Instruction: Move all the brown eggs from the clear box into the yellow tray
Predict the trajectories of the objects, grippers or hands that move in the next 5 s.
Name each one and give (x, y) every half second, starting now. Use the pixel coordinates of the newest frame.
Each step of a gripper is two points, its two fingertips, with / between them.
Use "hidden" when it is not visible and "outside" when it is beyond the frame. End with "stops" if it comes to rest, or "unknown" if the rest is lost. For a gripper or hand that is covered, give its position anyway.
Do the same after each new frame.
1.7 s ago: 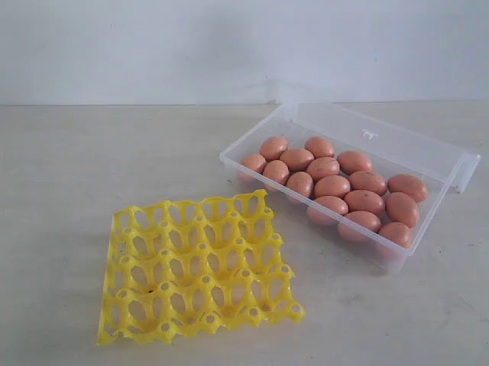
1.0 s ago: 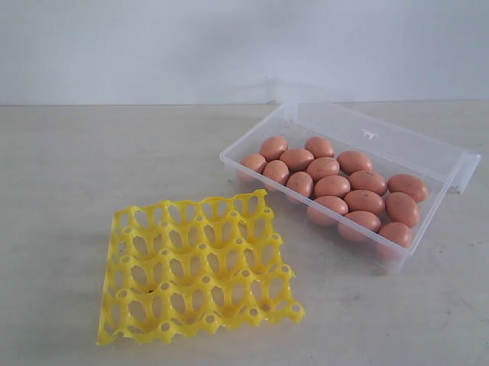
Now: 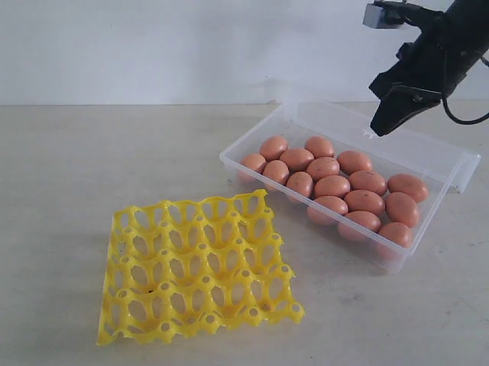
brown egg: (355, 162) (355, 162) (355, 163) (355, 164) (353, 162) (330, 148) (268, 156) (212, 123) (156, 90) (110, 124) (107, 178)
brown egg: (368, 183) (368, 183) (368, 183) (368, 183) (379, 184) (374, 184) stops
robot's right gripper: (377, 128)/(377, 128) (355, 144)/(374, 131) (339, 159)/(353, 140) (346, 160)/(357, 136) (344, 173)/(353, 154) (315, 132)/(335, 124) (252, 170)/(272, 151) (371, 50)/(399, 23) outside (75, 141)/(94, 141) (99, 193)/(118, 177)

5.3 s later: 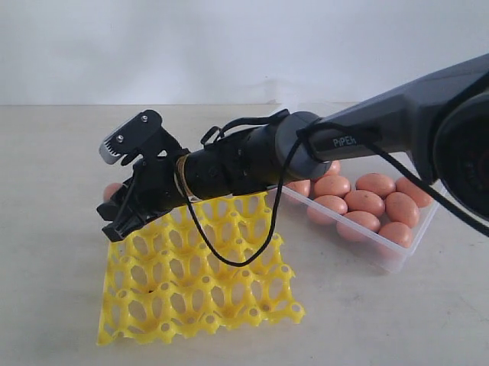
brown egg: (120, 202) (122, 202) (125, 173) (131, 192) (138, 207) (142, 212) stops
robot's right gripper: (104, 210)/(124, 191) (106, 210)/(126, 191) (108, 182)/(131, 165) (110, 200)/(132, 182) (120, 220)/(141, 202) (120, 220)/(148, 196) (116, 86)/(156, 74) outside outside outside outside

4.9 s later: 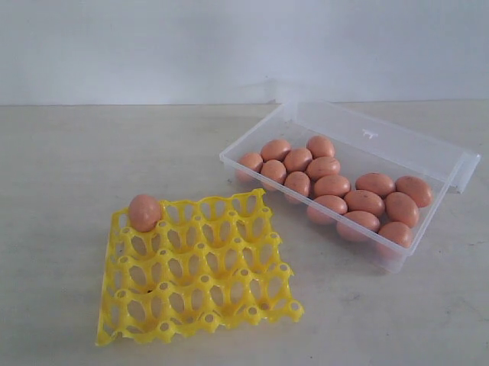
brown egg: (375, 185) (375, 185) (375, 185) (375, 185) (375, 185) (375, 185) (375, 185) (375, 185) (375, 185) (370, 179) (363, 169)
robot's right gripper: outside (442, 123)/(442, 123) (276, 186)/(276, 186) outside outside (380, 175)/(397, 160) (374, 174)/(371, 151) (357, 165)/(356, 142) (370, 188)/(371, 166) (371, 196)/(371, 174) (367, 195)/(373, 174)

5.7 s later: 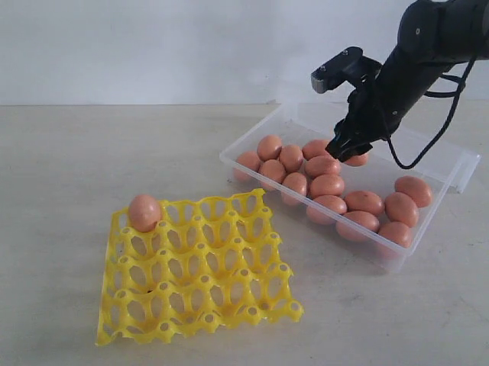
brown egg: (351, 155) (254, 71) (192, 173) (169, 197) (173, 197) (172, 197) (171, 197) (174, 200) (177, 207) stops
robot's right gripper: (339, 156)/(355, 141) (246, 69)/(265, 69) (181, 185)/(198, 167) (160, 204)/(176, 185) (172, 203)/(187, 185) (164, 205)/(180, 186) (166, 205)/(182, 186) (165, 208)/(186, 182) (243, 97)/(244, 97) outside outside

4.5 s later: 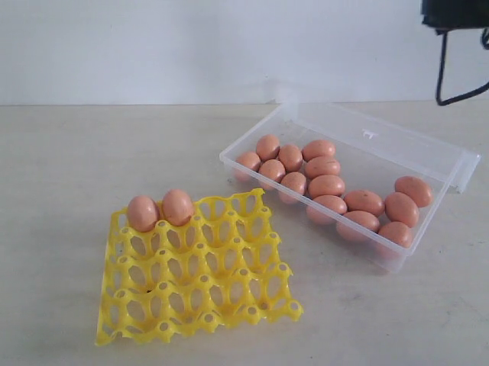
robot's right gripper: outside outside outside outside (404, 153)/(404, 153) (353, 147)/(355, 144) (356, 181)/(363, 156) (349, 189)/(353, 165) (358, 197)/(362, 173) (355, 210)/(359, 187) (353, 212)/(357, 192)

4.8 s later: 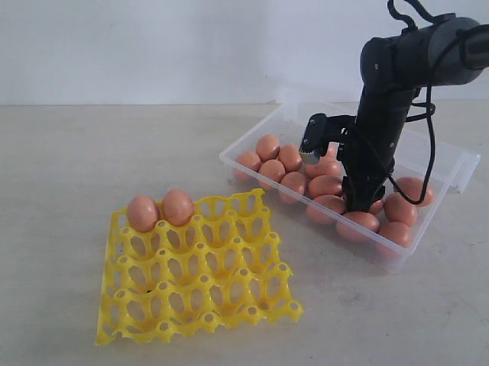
brown egg: (364, 203) (356, 191) (357, 154) (301, 158) (246, 162) (214, 114) (192, 134) (194, 196) (205, 182) (210, 185) (210, 186)
robot's right gripper: (354, 212)/(356, 192) (342, 195)/(356, 181) (342, 145)/(365, 138) (258, 133)/(272, 123) (236, 170)/(246, 139) (294, 77)/(316, 50) (207, 111)/(219, 114) (176, 203)/(193, 189) (191, 186)/(210, 173) (196, 189)/(215, 175) (196, 189)/(215, 175)

